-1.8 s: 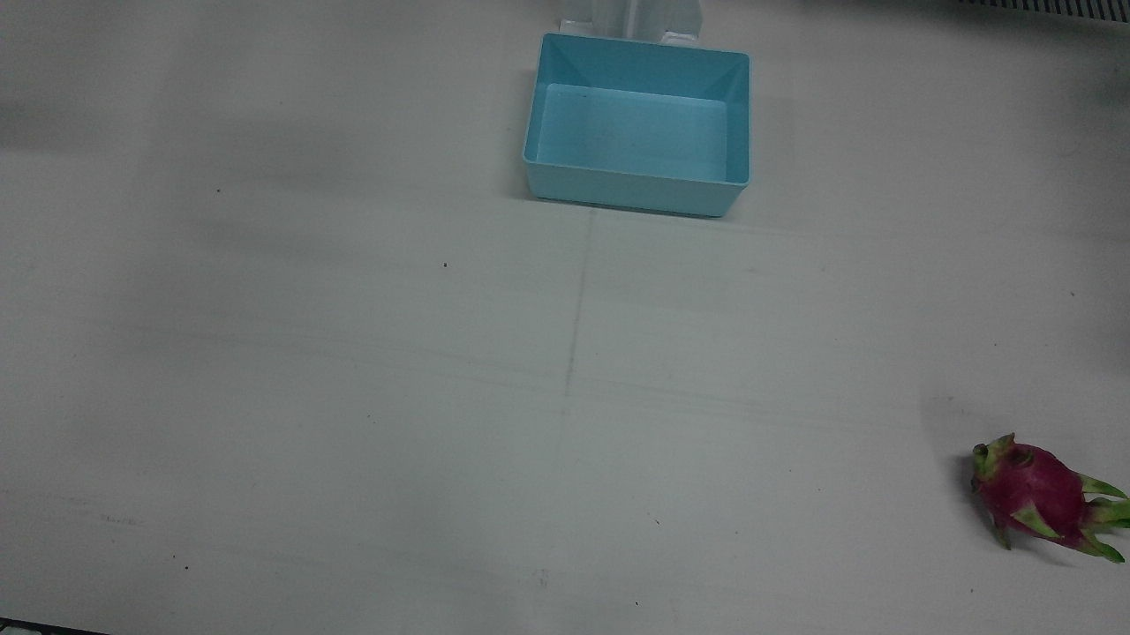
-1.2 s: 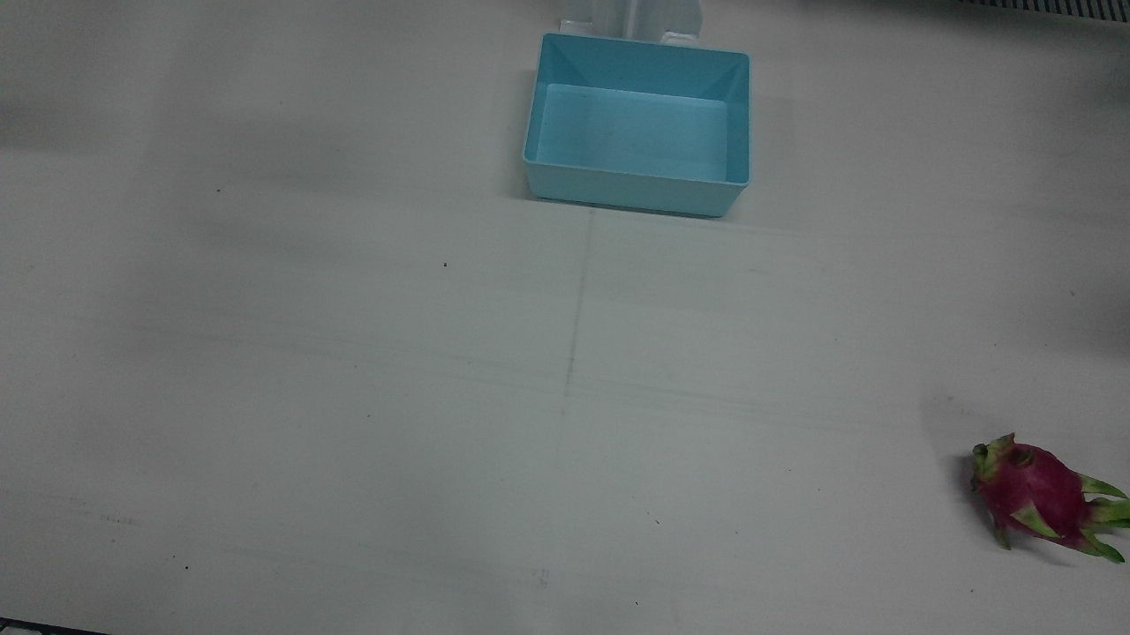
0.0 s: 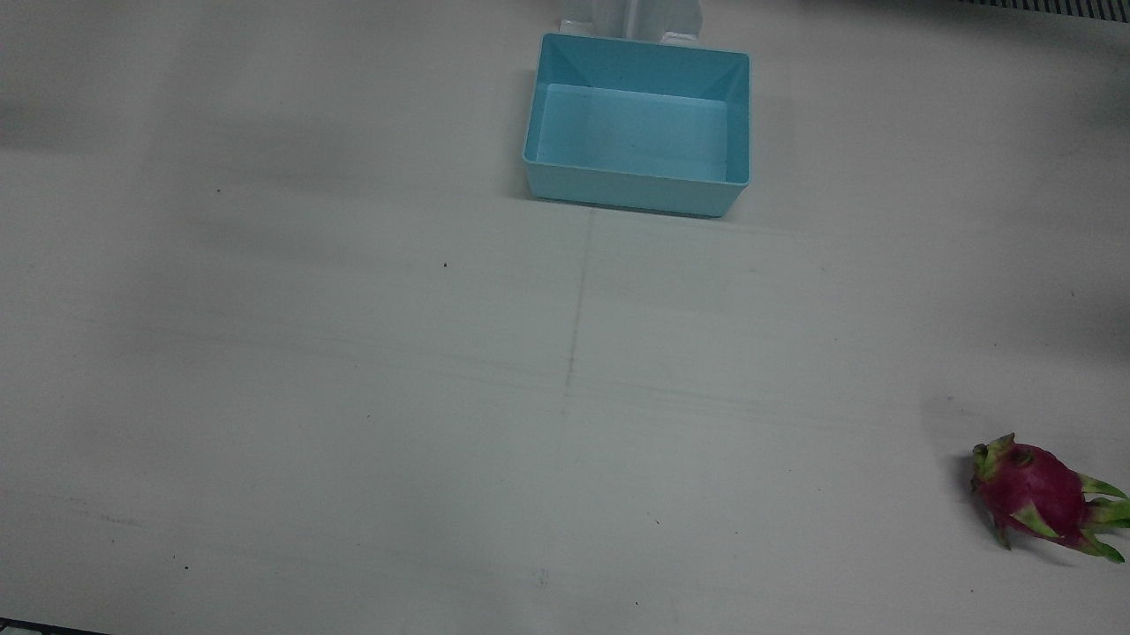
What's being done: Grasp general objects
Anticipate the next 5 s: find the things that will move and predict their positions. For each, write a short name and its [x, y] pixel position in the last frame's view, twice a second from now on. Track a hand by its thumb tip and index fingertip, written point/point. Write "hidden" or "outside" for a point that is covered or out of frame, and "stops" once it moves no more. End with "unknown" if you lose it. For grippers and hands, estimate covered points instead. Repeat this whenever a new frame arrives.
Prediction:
five-fingered robot hand: outside outside outside outside outside outside outside outside [1096, 301]/[1117, 489] [1034, 345]/[1045, 540] [1018, 365]/[1021, 552]

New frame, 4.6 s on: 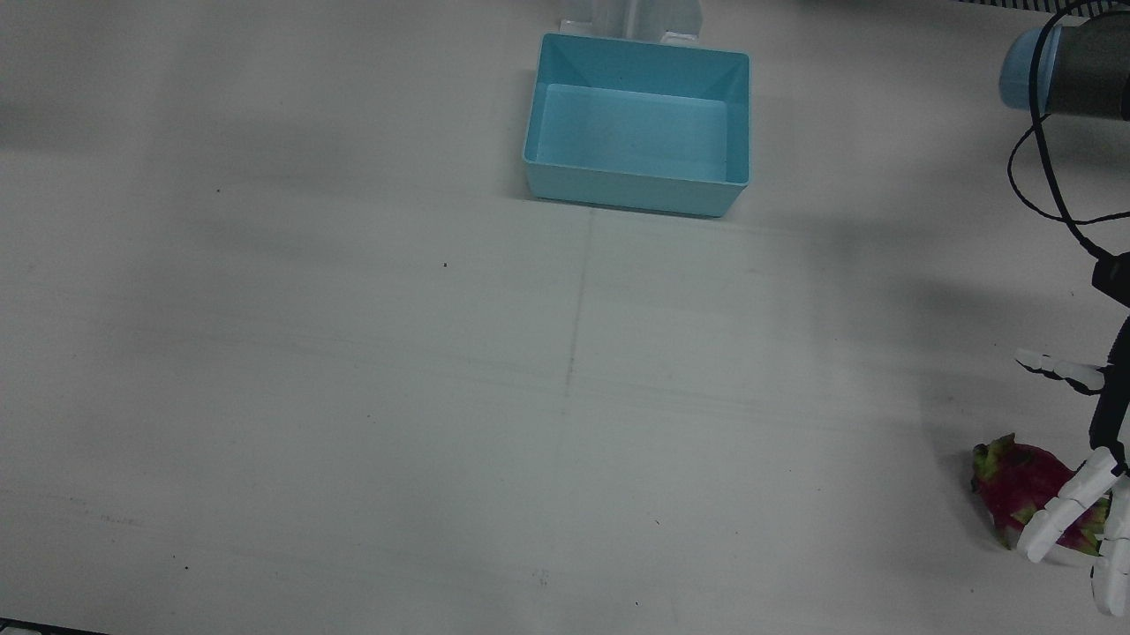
five-fingered robot hand: [1019, 356]/[1028, 552] [1017, 368]/[1019, 552] [1016, 381]/[1011, 552] [1014, 393]/[1006, 556] [1011, 405]/[1004, 565] [1008, 412]/[1004, 562] [1005, 415]/[1007, 547] [1002, 417]/[1009, 533] outside outside outside

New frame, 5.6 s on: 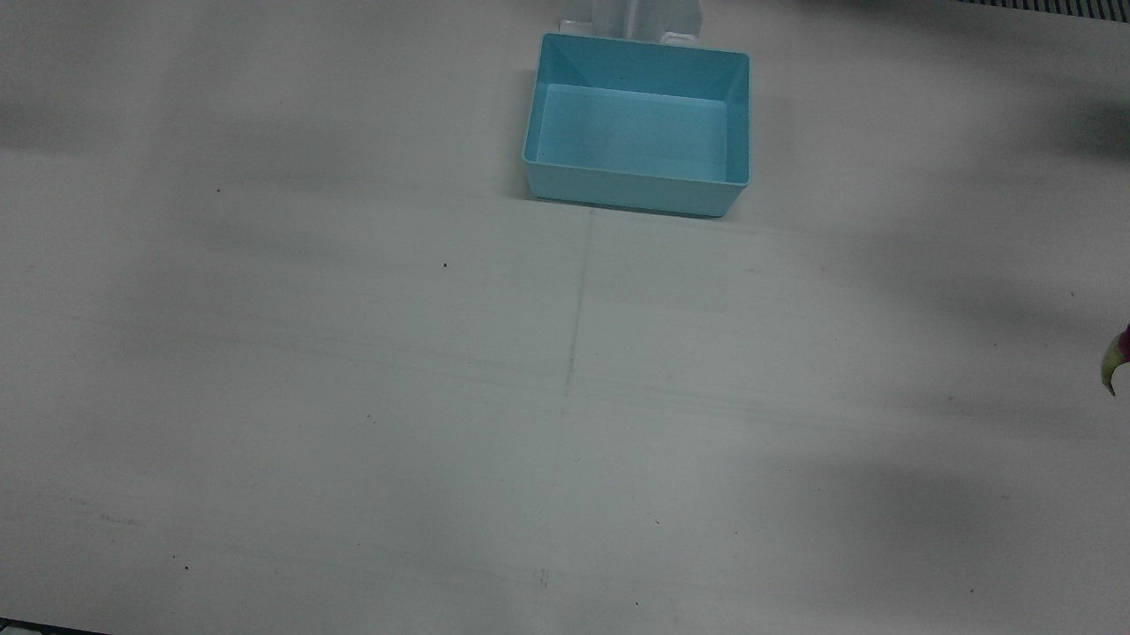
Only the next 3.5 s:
pink dragon fruit: [1128, 355] [1047, 281] [966, 208] [884, 135] [791, 95] [747, 74] [722, 60] [696, 46]
five-fingered robot hand: outside outside outside [920, 76]/[851, 116] [823, 50]/[759, 74] [772, 35]/[712, 49] [742, 24]/[683, 32] [712, 14]/[654, 15]

